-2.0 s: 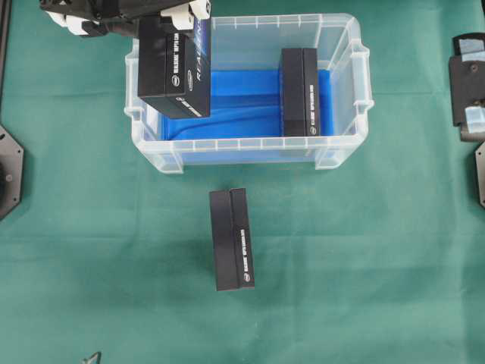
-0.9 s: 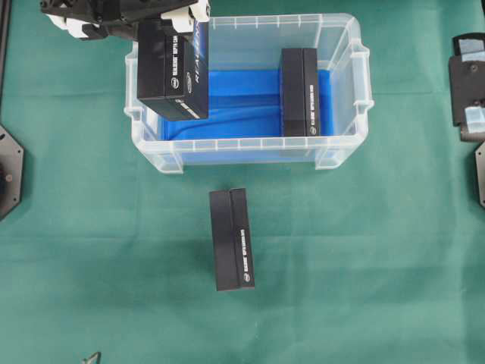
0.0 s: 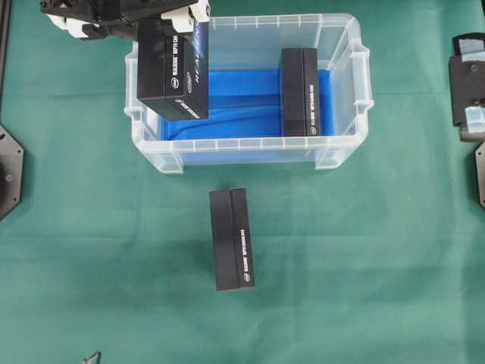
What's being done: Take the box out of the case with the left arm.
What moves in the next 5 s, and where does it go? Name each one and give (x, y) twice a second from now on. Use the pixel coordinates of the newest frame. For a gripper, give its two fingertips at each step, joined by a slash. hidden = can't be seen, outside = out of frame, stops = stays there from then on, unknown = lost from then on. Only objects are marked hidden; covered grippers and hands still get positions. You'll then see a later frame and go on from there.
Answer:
black RealSense camera box: (173, 67) (173, 95) (153, 178) (141, 225) (143, 223) (155, 227) (165, 232) (170, 236) stops
robot's left gripper: (142, 28)/(191, 26) (143, 64)/(193, 64) (121, 161)/(172, 163) (108, 214)/(159, 215) (114, 215)/(163, 218) (128, 220)/(171, 221) (146, 230)/(185, 232) (149, 235)/(187, 236) (149, 237)/(200, 241) (150, 237)/(201, 240) (117, 218)/(176, 219)

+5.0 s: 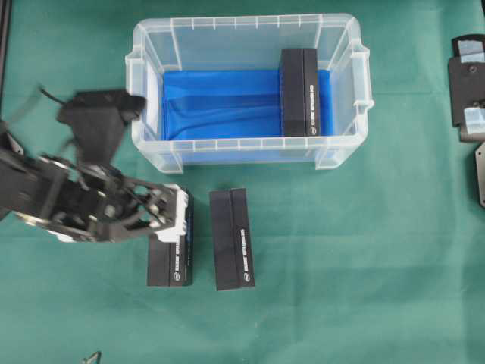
robot's left gripper: (117, 218)/(175, 219) (104, 210)/(164, 209) (47, 209)/(106, 213) (14, 192)/(73, 196) (22, 129)/(80, 132) (28, 73)/(85, 78) (38, 70)/(94, 75) (38, 72)/(94, 74) (38, 72)/(95, 74) (47, 71)/(105, 73) (93, 63)/(151, 66)

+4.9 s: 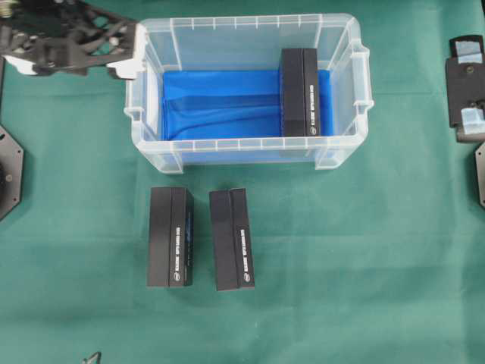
robot's left gripper: (82, 64)/(140, 67) (137, 61)/(196, 63) (220, 58)/(279, 60) (281, 75)/(339, 79) (285, 76)/(343, 80) (285, 76)/(343, 80) (282, 77)/(340, 82) (279, 77)/(337, 82) (276, 80)/(331, 84) (280, 85)/(333, 87) (278, 87)/(331, 88)

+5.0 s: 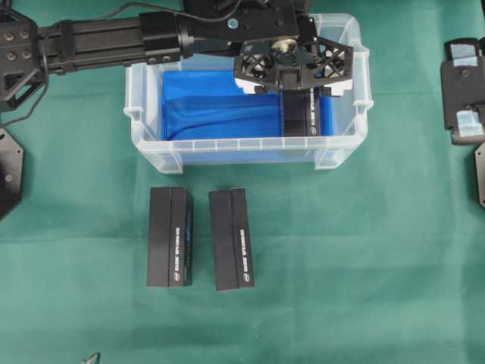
black RealSense camera box: (300, 99) (300, 99) (300, 99) (300, 99) (300, 88) (301, 76) (304, 63) (305, 60) (305, 60) (305, 60) (308, 77)
robot's left gripper: (278, 87)/(331, 88) (277, 90)/(329, 92) (279, 91)/(329, 93) (285, 94)/(324, 93) (282, 90)/(322, 88) (282, 54)/(330, 51) (280, 29)/(333, 23) (280, 28)/(333, 22) (281, 29)/(333, 22) (280, 29)/(333, 23) (281, 33)/(334, 27)

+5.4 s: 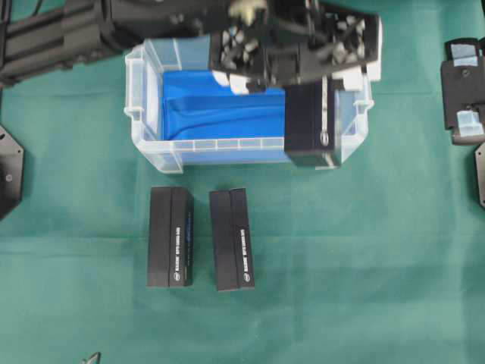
black RealSense camera box: (312, 102) (311, 159) (308, 210) (298, 216) (294, 228) (291, 235) (287, 238) (291, 239) (308, 238) (335, 239) (338, 239)
robot's left gripper: (289, 81)/(343, 79) (289, 170)/(345, 171) (284, 197)/(341, 199) (265, 217)/(318, 219) (261, 221)/(306, 221) (272, 230)/(315, 230) (268, 235)/(309, 235) (269, 236)/(310, 236) (265, 236)/(316, 235) (267, 236)/(317, 235) (274, 215)/(327, 212)

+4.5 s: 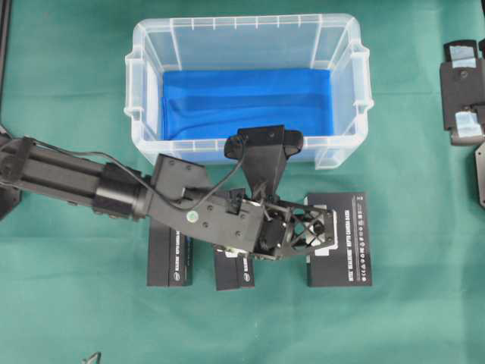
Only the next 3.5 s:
robot's left gripper: (268, 235)/(318, 234) (272, 213)/(325, 210) (257, 196)/(315, 192) (213, 212)/(271, 211) (116, 217)/(171, 219) (56, 207)/(106, 211) (45, 207)/(95, 209) (37, 152)/(87, 151)

